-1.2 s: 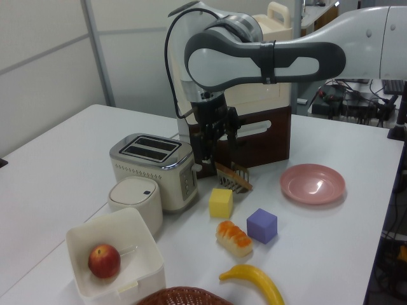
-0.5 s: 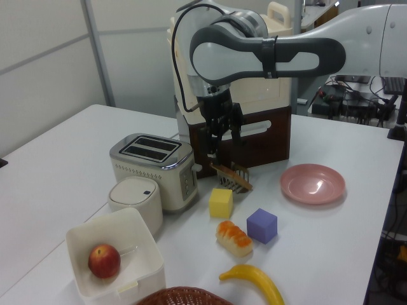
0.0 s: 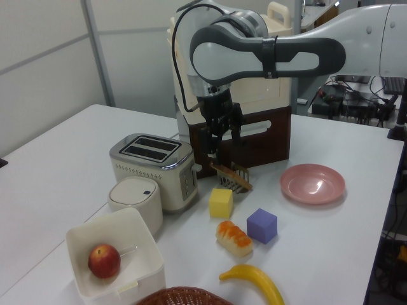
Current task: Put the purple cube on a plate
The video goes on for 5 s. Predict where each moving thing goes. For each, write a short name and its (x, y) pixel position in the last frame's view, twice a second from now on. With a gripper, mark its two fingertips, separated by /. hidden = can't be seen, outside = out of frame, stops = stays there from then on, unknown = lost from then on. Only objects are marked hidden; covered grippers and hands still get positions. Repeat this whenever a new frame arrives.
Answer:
gripper: (237, 145)/(218, 164) (239, 143)/(221, 161) (242, 142)/(224, 160) (242, 143)/(225, 160) (245, 145)/(228, 163) (255, 146)/(240, 163) (267, 151)/(253, 168) (272, 181)/(259, 199) (274, 205)/(262, 224) (266, 214)/(251, 233) (266, 218)/(256, 229)

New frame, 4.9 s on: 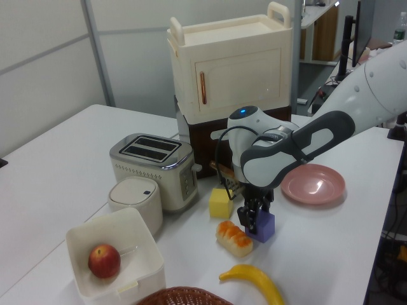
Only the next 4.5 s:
purple cube: (260, 226) (270, 200) (288, 175) (303, 170) (304, 180) stops
gripper: (266, 217)/(253, 233) (277, 194)/(267, 205) (300, 166)/(290, 175) (309, 163)/(300, 172) (310, 170)/(297, 184) (311, 154)/(297, 169) (305, 116)/(291, 129) (281, 116)/(267, 132) (255, 141)/(242, 161) (253, 138)/(234, 155)

